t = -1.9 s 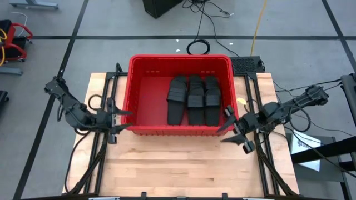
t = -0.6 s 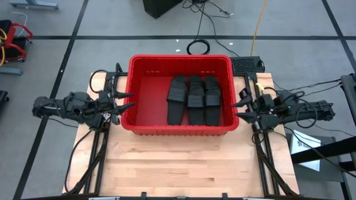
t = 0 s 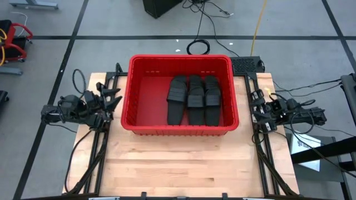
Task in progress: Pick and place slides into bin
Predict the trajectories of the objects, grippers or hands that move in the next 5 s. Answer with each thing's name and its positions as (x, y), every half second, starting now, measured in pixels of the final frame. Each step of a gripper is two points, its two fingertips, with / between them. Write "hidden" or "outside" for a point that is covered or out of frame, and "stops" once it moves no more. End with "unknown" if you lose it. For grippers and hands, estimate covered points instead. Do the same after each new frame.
robot's left gripper: (120, 89)/(122, 97) (116, 89)/(118, 96) (115, 91)/(116, 98) (122, 93)/(125, 100) (132, 100)/(134, 107) (129, 97)/(131, 104) stops
robot's right gripper: (255, 111)/(252, 104) (266, 113)/(264, 106) (267, 115)/(264, 107) (245, 121)/(243, 114) (229, 121)/(228, 115) (227, 119)/(227, 112) stops

